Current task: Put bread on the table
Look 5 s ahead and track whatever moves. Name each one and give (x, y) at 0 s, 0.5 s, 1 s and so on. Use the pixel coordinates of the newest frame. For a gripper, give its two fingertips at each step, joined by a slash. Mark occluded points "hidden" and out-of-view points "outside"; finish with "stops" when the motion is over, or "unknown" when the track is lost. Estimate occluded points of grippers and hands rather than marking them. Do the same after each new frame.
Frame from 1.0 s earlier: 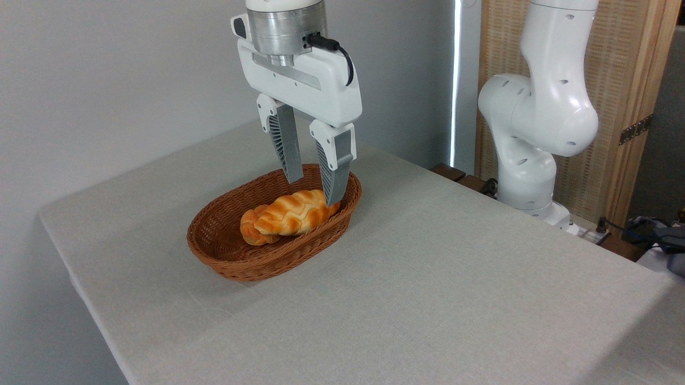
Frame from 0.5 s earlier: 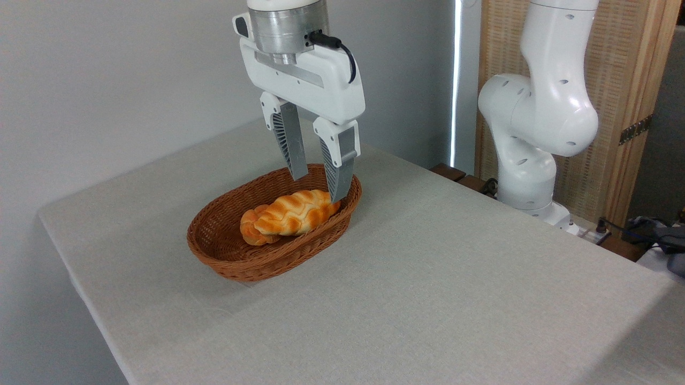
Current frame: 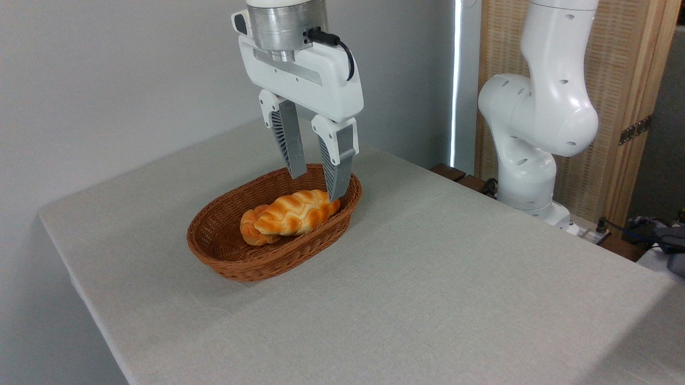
robot gripper: (299, 176)/(335, 201) (305, 176)/(342, 200) (312, 175)/(349, 199) (314, 175)/(351, 198) (300, 178)/(332, 201) (280, 188)/(308, 210) (285, 195)/(311, 215) (281, 203)/(308, 226) (282, 204)/(306, 225) (286, 205)/(303, 221) (285, 202)/(301, 217)

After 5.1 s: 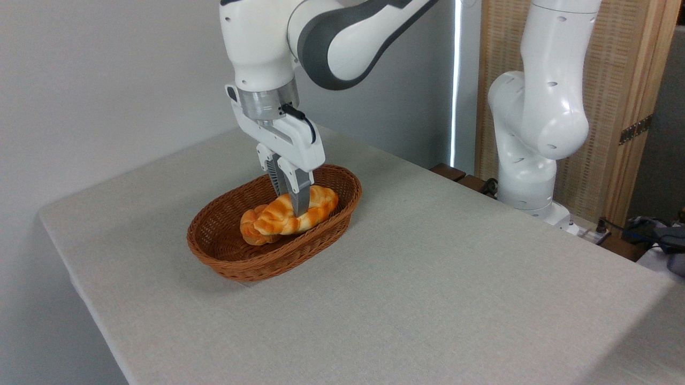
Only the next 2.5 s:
braided bread loaf: (296, 211) (296, 203) (311, 210) (325, 218) (350, 308) (382, 352)
robot gripper: (285, 201)/(301, 216) (284, 194)/(302, 207) (295, 191)/(319, 206) (306, 189)/(337, 206) (308, 188)/(345, 210) (310, 186)/(349, 211)

